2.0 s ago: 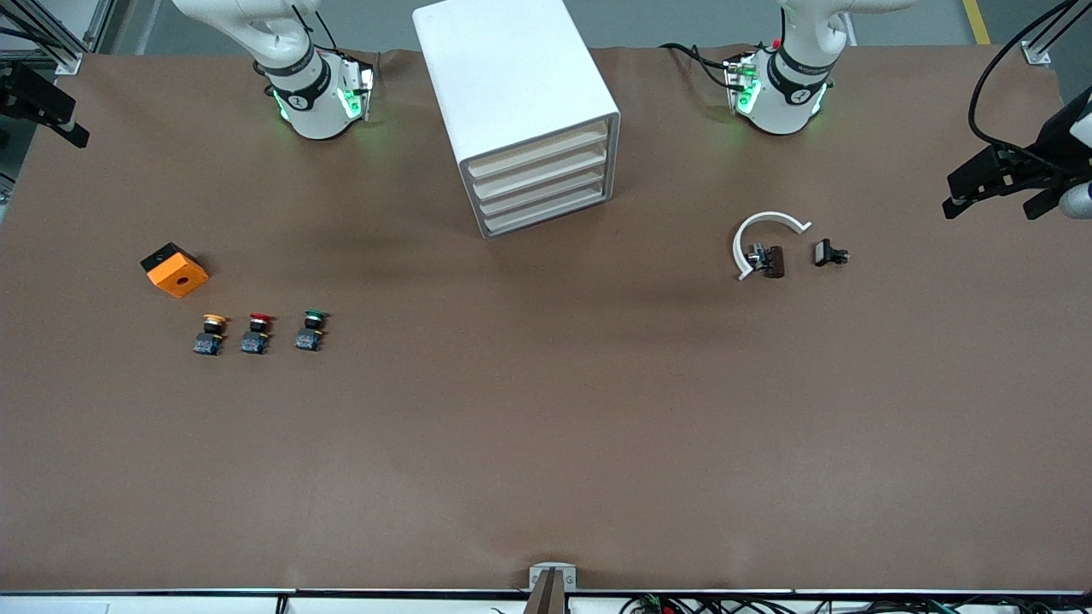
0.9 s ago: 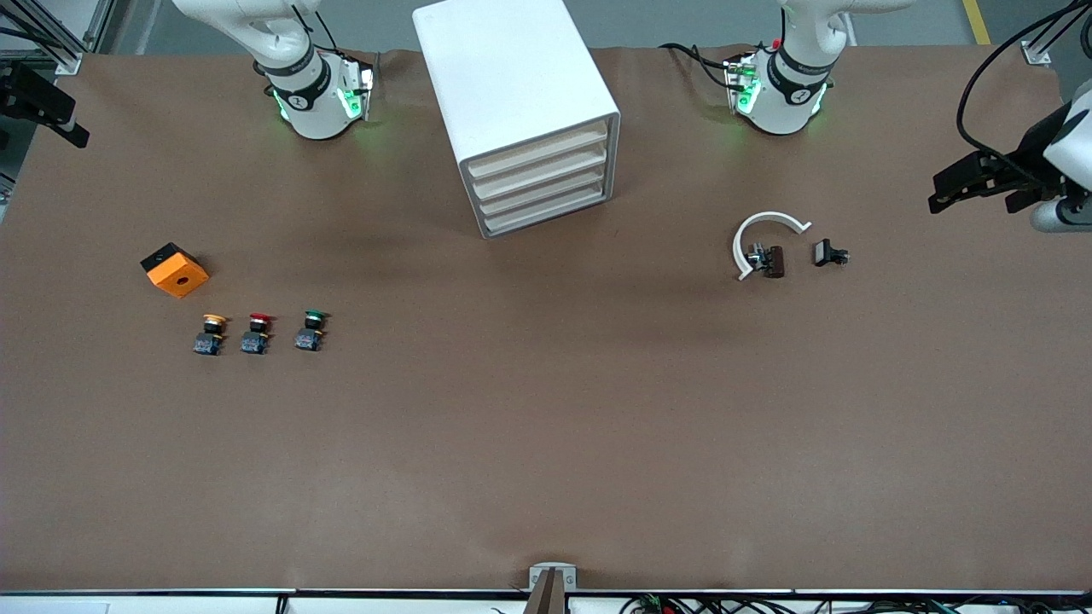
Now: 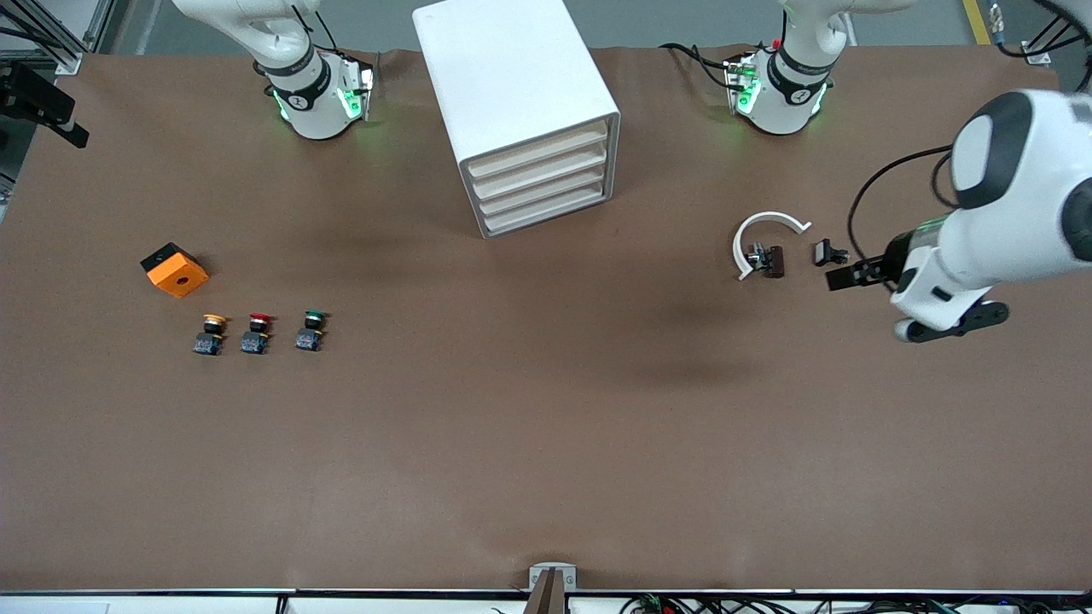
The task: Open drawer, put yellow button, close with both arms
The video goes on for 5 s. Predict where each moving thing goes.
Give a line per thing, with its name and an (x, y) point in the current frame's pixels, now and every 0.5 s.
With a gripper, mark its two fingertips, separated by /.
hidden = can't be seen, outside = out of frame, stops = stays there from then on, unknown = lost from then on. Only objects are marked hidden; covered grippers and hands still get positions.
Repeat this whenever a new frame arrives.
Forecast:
robot's left gripper: (829, 283)/(884, 268) (767, 298)/(814, 272) (712, 294)/(747, 256) (658, 272)/(681, 231) (639, 227)/(657, 187) (635, 212)/(649, 172) (614, 200)/(619, 164) (594, 177)/(599, 142) (584, 162)/(586, 133) (578, 150)/(580, 129) (575, 136)/(575, 131)

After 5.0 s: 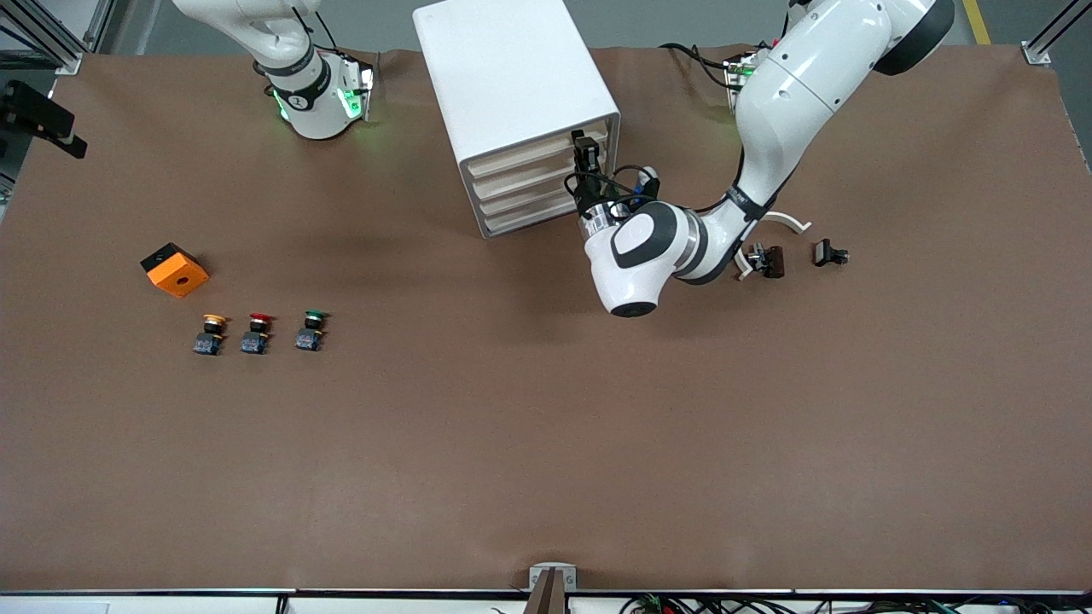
white drawer: (526, 107) (528, 114) (541, 148) (556, 178) (564, 190) (559, 191) stops
robot's left gripper: (575, 136)/(575, 131) (576, 144)/(576, 139) (593, 172)/(593, 168) (610, 198)/(610, 194) (621, 216)/(621, 209) (631, 232)/(629, 208) (632, 242)/(630, 205) (611, 212)/(614, 174) (633, 215)/(637, 173) (677, 238)/(689, 192) (718, 252)/(744, 204)
robot's right gripper: (3, 148)/(78, 150) (12, 189)/(87, 193) (23, 234)/(92, 240) (42, 283)/(105, 291) (94, 314)/(144, 323) (134, 330)/(178, 340) (165, 337)/(207, 346) (175, 340)/(217, 346) (181, 339)/(220, 345) (194, 342)/(212, 345) (191, 335)/(209, 339)

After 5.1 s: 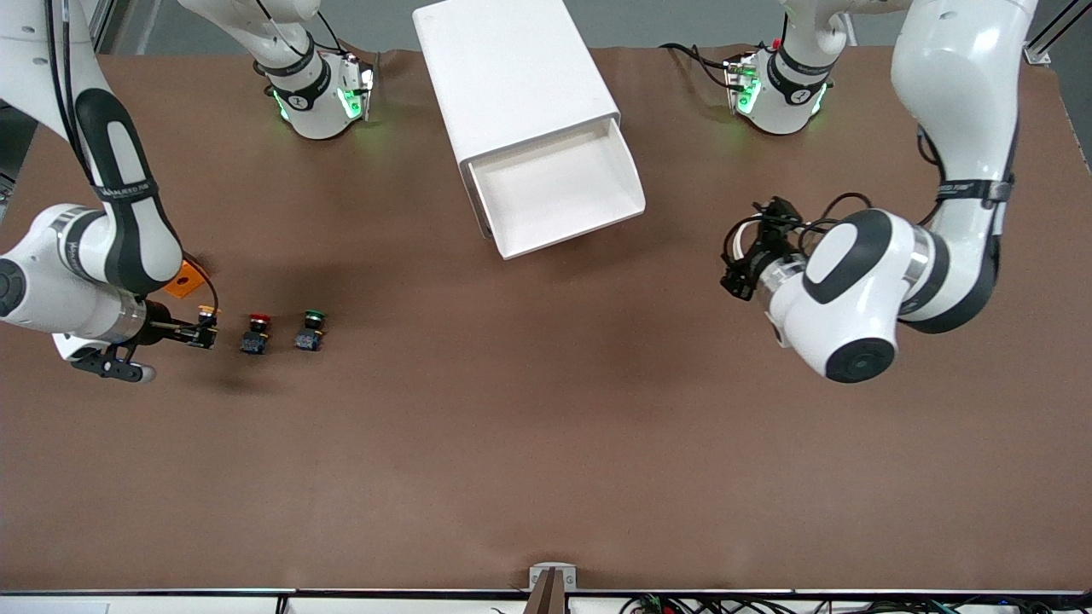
yellow push button: (203, 327) (237, 298) (337, 244) (438, 196) (517, 166) (584, 142) (592, 156) (593, 171) stops
robot's left gripper: (727, 253)/(755, 206) (795, 275)/(835, 235) (841, 305)/(885, 279) (882, 311)/(936, 308) (928, 307)/(993, 304) (956, 281)/(1026, 278) (963, 252)/(1036, 249) (954, 252)/(1027, 250) (931, 261)/(1000, 260) (803, 282)/(863, 276) (701, 279)/(758, 273)
robot's right gripper: (189, 334)/(207, 339) (214, 306)/(232, 316) (310, 246)/(328, 262) (429, 184)/(444, 204) (512, 143)/(524, 163) (564, 138)/(574, 158) (576, 149)/(584, 168) (577, 167)/(583, 187) (579, 170)/(584, 190) (574, 168)/(586, 207) (541, 184)/(561, 230)

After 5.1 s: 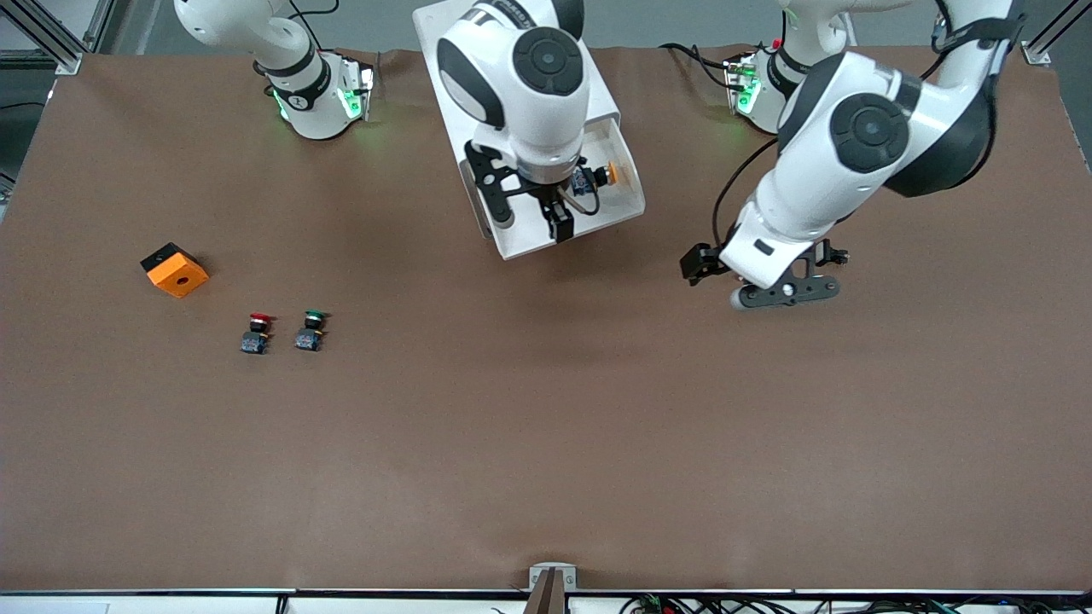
white drawer: (555, 188) (555, 188) (555, 188) (555, 188) (550, 180) (542, 157) (535, 134) (529, 117) (527, 111) stops
robot's left gripper: (693, 280)/(748, 274) (634, 276)/(686, 266) (601, 264)/(652, 254) (572, 259)/(622, 249) (550, 241)/(598, 230) (538, 230)/(586, 217) (525, 217)/(571, 203) (515, 209)/(561, 196) (508, 200)/(554, 186) (500, 188)/(545, 174) (496, 187)/(540, 172)
robot's right gripper: (534, 185)/(555, 232) (431, 193)/(469, 238) (312, 221)/(363, 258) (203, 241)/(260, 268) (112, 250)/(176, 267) (67, 246)/(136, 257) (42, 248)/(112, 253) (6, 240)/(81, 246) outside/(46, 216) outside/(58, 190) (2, 179)/(77, 181)

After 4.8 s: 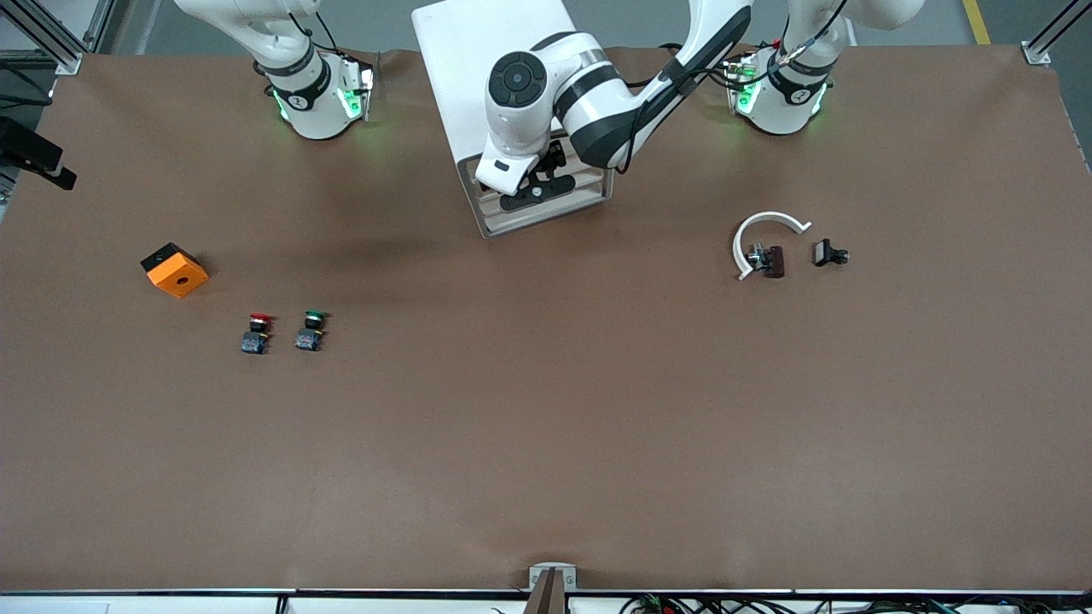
robot's left gripper: (498, 187)/(543, 173) (494, 188)/(539, 173) (518, 233)/(562, 214) (605, 266)/(655, 249) (763, 253)/(822, 244) (893, 204)/(959, 201) (928, 151)/(1001, 146) (951, 179)/(1025, 177) (954, 198)/(1026, 198) (936, 199)/(1013, 203) (945, 199)/(1022, 202)

